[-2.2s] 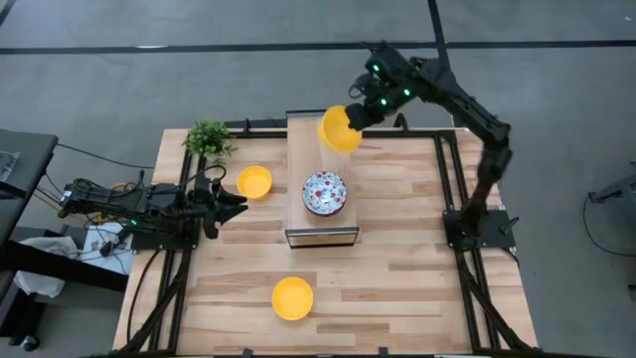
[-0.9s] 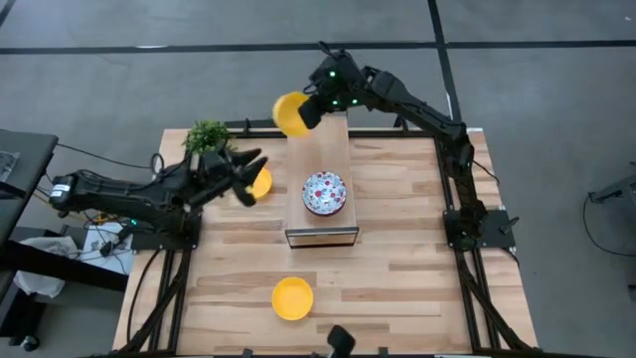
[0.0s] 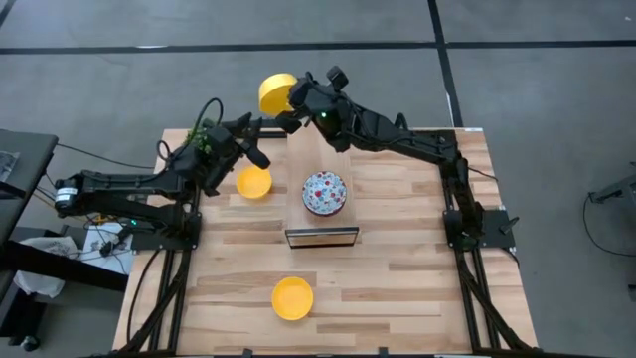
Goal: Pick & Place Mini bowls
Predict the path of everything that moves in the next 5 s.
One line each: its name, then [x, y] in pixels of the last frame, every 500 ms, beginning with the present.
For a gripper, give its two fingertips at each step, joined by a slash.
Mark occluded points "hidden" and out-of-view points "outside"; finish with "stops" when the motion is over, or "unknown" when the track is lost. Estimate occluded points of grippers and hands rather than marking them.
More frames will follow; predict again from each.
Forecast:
yellow mini bowl: [279, 94] [275, 95] [277, 97] [279, 101] [281, 106] [283, 111] [278, 107] [269, 102] [290, 112] [300, 109] [306, 114]
robot's left gripper: [253, 112]/[262, 117] [251, 105]/[260, 110] [257, 98]/[266, 103] [261, 100]/[262, 100] [264, 102]/[265, 102] [266, 103]/[266, 103] [266, 105]/[266, 105] [252, 97]/[252, 97] [278, 106]/[278, 106] [287, 105]/[287, 105] [293, 114]/[293, 114]
robot's right gripper: [297, 79]/[297, 79] [294, 80]/[294, 80] [298, 81]/[298, 81] [298, 85]/[298, 85] [295, 90]/[299, 86] [304, 98]/[314, 87] [302, 111]/[308, 102] [302, 122]/[308, 111] [338, 116]/[346, 106] [338, 110]/[344, 101] [351, 119]/[357, 112]

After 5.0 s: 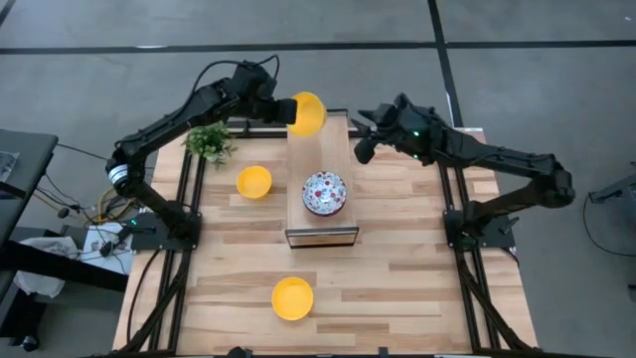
yellow mini bowl: [306, 114] [308, 123] [317, 123] [320, 125] [319, 128] [318, 132] [318, 135] stops
robot's left gripper: [293, 114]/[293, 114] [294, 126]/[295, 126] [300, 133]/[301, 133] [300, 125]/[300, 125] [303, 130]/[303, 130] [302, 135]/[302, 135] [301, 134]/[302, 134] [302, 134]/[303, 134] [300, 133]/[306, 134] [287, 128]/[294, 130] [249, 155]/[255, 159]
robot's right gripper: [351, 119]/[357, 112] [355, 133]/[359, 125] [357, 139]/[361, 132] stops

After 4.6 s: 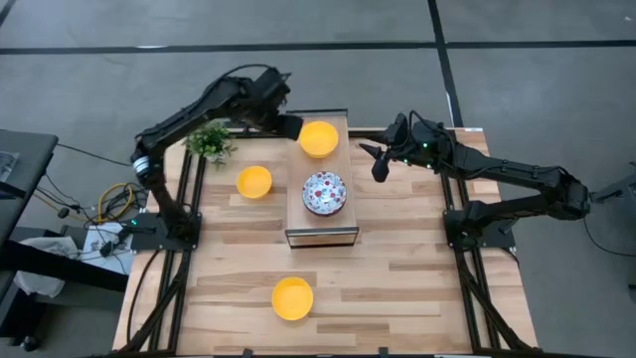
robot's left gripper: [278, 129]/[286, 131] [245, 160]/[250, 165] [251, 181]/[252, 187] [254, 186]/[254, 193] [254, 192]/[255, 198] [253, 198]/[253, 204] [253, 194]/[254, 201] [254, 192]/[254, 198] [256, 194]/[256, 200] [256, 187]/[256, 194] [259, 186]/[259, 193]

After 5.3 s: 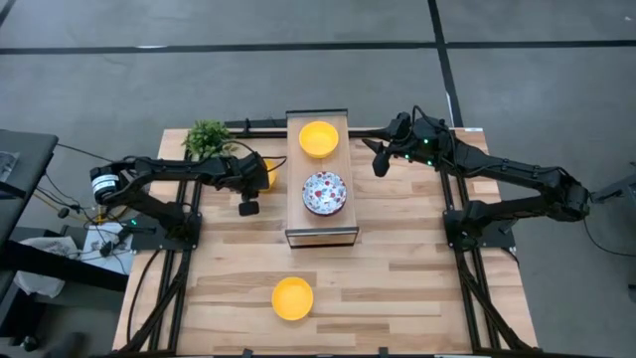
yellow mini bowl: [259, 175] [273, 148] [287, 121] [303, 109] [317, 115] [315, 117] [316, 123] [317, 127] [318, 131] stops
robot's left gripper: [259, 190]/[259, 192] [254, 176]/[254, 177] [267, 134]/[267, 134] [309, 131]/[309, 132] [312, 138]/[311, 138] [309, 139]/[308, 140] [308, 145]/[308, 146] stops
robot's right gripper: [362, 139]/[366, 132] [362, 139]/[366, 132] [362, 139]/[366, 132] [365, 138]/[369, 132] [387, 138]/[390, 131] [393, 150]/[395, 144] [390, 156]/[392, 150] stops

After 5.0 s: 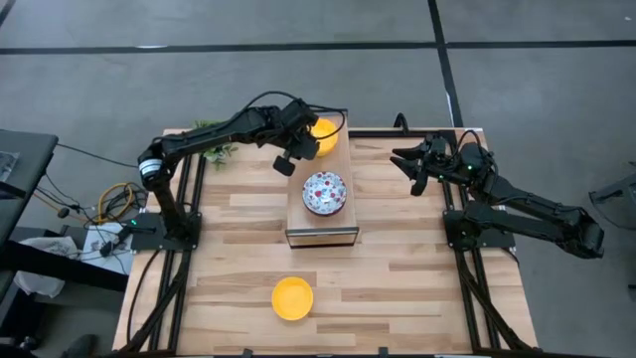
robot's left gripper: [311, 146]/[309, 150] [308, 137]/[307, 143] [282, 174]/[283, 180] [264, 244]/[263, 250] [261, 289]/[256, 293] [275, 293]/[271, 297] [276, 294]/[271, 299] [275, 297]/[270, 300] [277, 301]/[272, 304] stops

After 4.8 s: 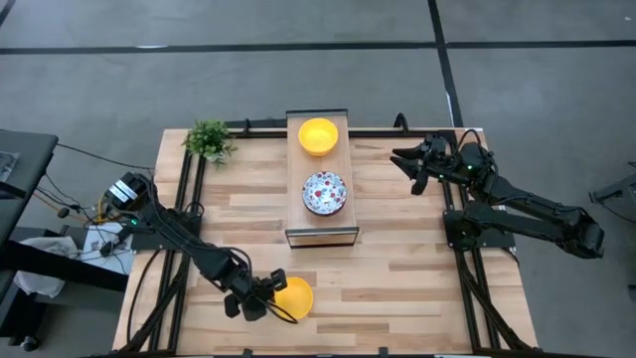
yellow mini bowl: [292, 298] [294, 298] [296, 293] [293, 288] [296, 288] [298, 286] [298, 285] [298, 284] [296, 273] [292, 257] [290, 216]
robot's left gripper: [275, 303]/[270, 305] [280, 305]/[275, 307] [278, 305]/[278, 305] [277, 302]/[277, 302] [279, 300]/[279, 301] [282, 298]/[279, 300] [283, 297]/[279, 299] [284, 295]/[282, 297] [283, 296]/[283, 296] [281, 291]/[281, 291] [286, 242]/[286, 242]

